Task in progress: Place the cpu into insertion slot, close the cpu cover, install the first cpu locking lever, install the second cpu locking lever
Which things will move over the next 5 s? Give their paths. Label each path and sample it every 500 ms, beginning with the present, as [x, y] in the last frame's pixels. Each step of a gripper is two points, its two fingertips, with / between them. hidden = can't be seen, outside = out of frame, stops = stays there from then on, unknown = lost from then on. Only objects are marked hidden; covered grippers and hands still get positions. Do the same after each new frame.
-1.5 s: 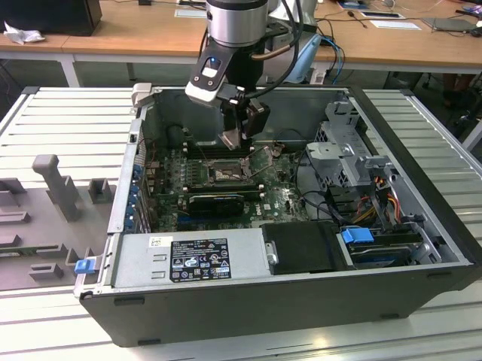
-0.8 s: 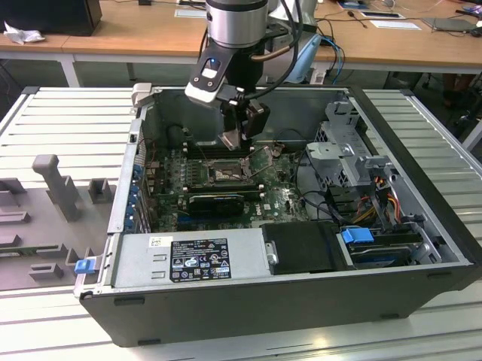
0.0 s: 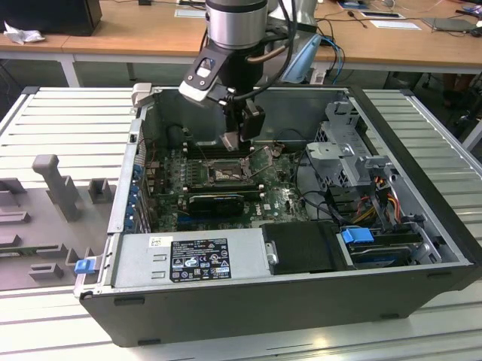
silver CPU chip: [231, 141] [232, 142] [233, 144] [234, 146] [234, 147] [235, 152] [235, 156] [234, 160] [232, 160] [230, 160] [228, 162]
gripper: [243, 150]/[233, 135] [243, 151]/[234, 135] [242, 154]/[234, 138] [242, 156]/[234, 140] [241, 157]/[236, 141] [239, 163]/[237, 147] [239, 168]/[236, 152] [238, 171]/[235, 155] [236, 172]/[234, 156] [231, 170]/[229, 155] [230, 172]/[228, 157]

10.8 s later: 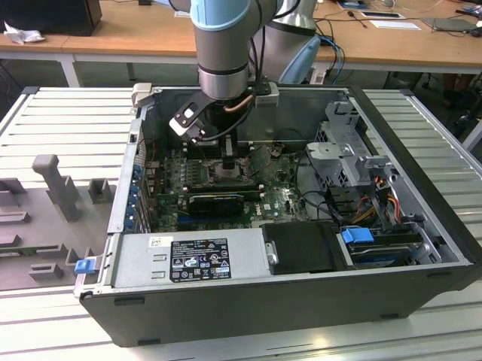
gripper: [229, 169]/[229, 169] [235, 169]/[235, 169] [235, 168]/[235, 168] [235, 166]/[235, 165] [238, 164]/[238, 164] [239, 163]/[239, 162] [240, 160]/[239, 160] [240, 159]/[240, 159] [241, 158]/[241, 157] [241, 154]/[241, 154] [245, 154]/[245, 154]

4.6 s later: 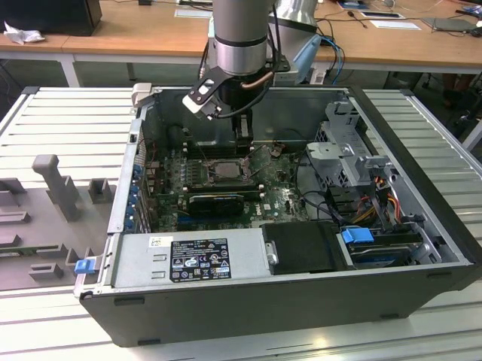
gripper: [242, 154]/[242, 154] [246, 154]/[246, 154] [248, 152]/[248, 151] [251, 150]/[251, 150] [255, 150]/[255, 150] [260, 150]/[260, 150] [265, 150]/[265, 150] [272, 150]/[272, 150] [276, 150]/[276, 149] [278, 151]/[278, 151] [280, 154]/[280, 154]

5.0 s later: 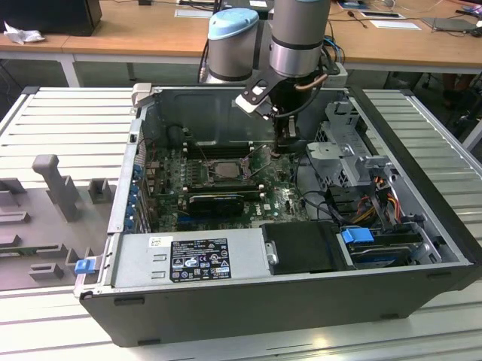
metal CPU socket cover: [258, 161] [257, 160] [256, 159] [255, 159] [255, 159] [254, 159] [253, 158] [252, 158] stops
gripper: [280, 154]/[280, 154] [276, 156]/[276, 156] [273, 156]/[273, 156] [272, 156]/[272, 156] [271, 156]/[271, 156] [270, 156]/[270, 156] [269, 156]/[269, 156] [268, 156]/[268, 156] [267, 156]/[267, 156] stops

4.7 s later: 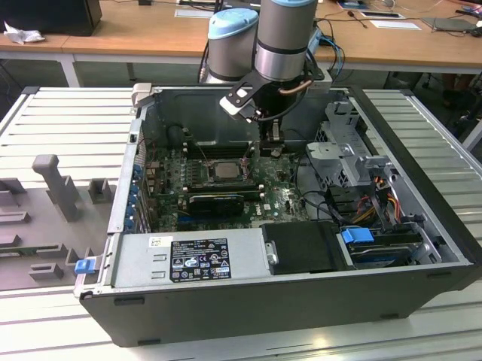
metal CPU socket cover: [250, 157] [249, 157] [248, 156] [248, 156] [247, 156] [247, 156] [244, 157] [234, 161] [229, 166] [227, 170] [227, 170]
gripper: [264, 156]/[264, 156] [263, 156]/[263, 156] [262, 157]/[262, 156] [261, 157]/[261, 156] [260, 157]/[260, 156] [259, 157]/[259, 156] [257, 157]/[257, 156] [251, 157]/[251, 157] [244, 160]/[244, 160] [240, 163]/[240, 163] [231, 164]/[231, 164]

